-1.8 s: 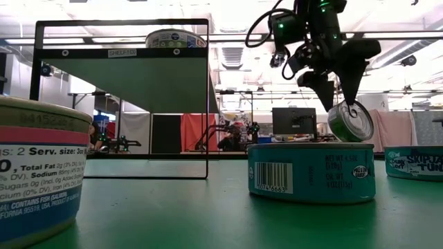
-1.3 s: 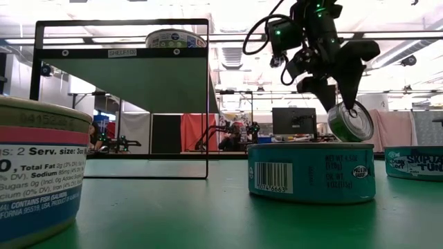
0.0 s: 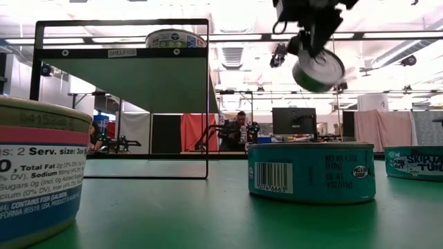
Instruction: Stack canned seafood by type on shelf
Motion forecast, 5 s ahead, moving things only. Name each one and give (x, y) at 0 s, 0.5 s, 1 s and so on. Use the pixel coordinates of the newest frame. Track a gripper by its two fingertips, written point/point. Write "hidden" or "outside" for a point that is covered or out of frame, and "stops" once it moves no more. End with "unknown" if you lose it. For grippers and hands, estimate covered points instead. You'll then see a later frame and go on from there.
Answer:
green-labelled pull-tab can: (318, 71) (267, 37) (243, 50) (219, 64) (217, 67) (214, 70) (215, 75) (213, 74) (213, 74) (212, 79) (212, 81)
robot's right gripper: (313, 55)/(307, 63) (269, 24)/(267, 36) (240, 27)/(240, 41) (224, 58)/(226, 70) (222, 67)/(225, 80) (219, 63)/(223, 78) (218, 62)/(224, 84) (214, 60)/(223, 84) (211, 61)/(223, 83) (212, 65)/(225, 85) (226, 45)/(233, 57)

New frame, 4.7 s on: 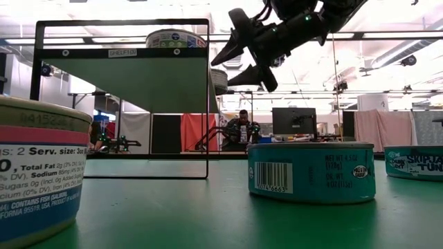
green-labelled pull-tab can: (212, 81) (212, 81) (212, 81) (211, 81) (206, 81) (202, 81) stops
robot's right gripper: (213, 65)/(225, 82) (241, 50)/(244, 57) (241, 72)/(241, 72) (223, 80)/(223, 80) (217, 81)/(217, 81) (219, 90)/(219, 90) (238, 77)/(238, 77) (254, 62)/(254, 62) (256, 62)/(256, 62) (258, 55)/(258, 55) (259, 57)/(259, 57)

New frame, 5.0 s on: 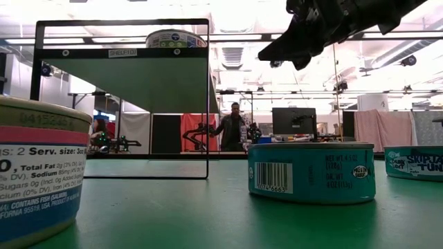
robot's right gripper: (259, 57)/(259, 57) (263, 57)/(263, 57) (276, 39)/(276, 39) (289, 68)/(289, 68) (316, 92)/(316, 92) (299, 80)/(299, 81) (297, 107)/(297, 107) (313, 115)/(314, 115) (326, 107)/(326, 107) (352, 129)/(352, 129) (349, 141)/(349, 141)

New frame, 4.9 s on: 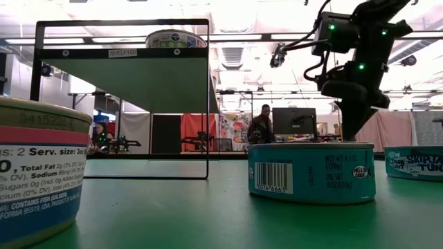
blue and pink salmon can: hidden hidden (357, 155) (357, 155) (357, 155) (357, 155) (357, 155) (357, 155) (356, 154) (348, 152) (344, 156)
robot's right gripper: (347, 139)/(348, 139) (356, 144)/(356, 144) (342, 131)/(342, 131) (349, 127)/(349, 127) (391, 134)/(391, 134) (365, 132)/(365, 132) (351, 128)/(353, 129) (352, 134)/(356, 137) (359, 151)/(360, 152) (346, 137)/(346, 137) (331, 116)/(331, 116)

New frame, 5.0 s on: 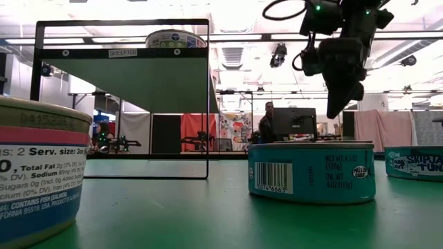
blue and pink salmon can: (344, 156) (344, 156) (344, 156) (344, 156) (344, 156) (341, 156) (330, 157) (329, 158) (323, 158) stops
robot's right gripper: (331, 116)/(331, 116) (329, 108)/(329, 108) (341, 122)/(341, 122) (324, 104)/(324, 104) (337, 124)/(337, 124) (342, 145)/(343, 145) (334, 152)/(334, 152) (339, 157)/(339, 157) (315, 121)/(316, 121) (323, 101)/(323, 102) (301, 96)/(301, 96)

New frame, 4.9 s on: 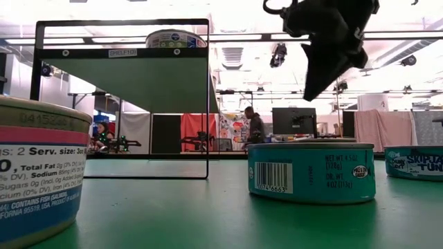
blue and pink salmon can: (322, 158) (322, 158) (322, 158) (322, 158) (322, 158) (322, 158) (322, 158) (322, 158) (322, 158) (322, 158) (327, 144)
robot's right gripper: (308, 99)/(308, 99) (288, 90)/(288, 90) (289, 91)/(289, 91) (289, 92)/(289, 92) (290, 93)/(290, 93) (290, 93)/(290, 93) (291, 96)/(291, 96) (301, 100)/(301, 100) (344, 126)/(344, 126) (329, 135)/(329, 135) (332, 146)/(332, 146)

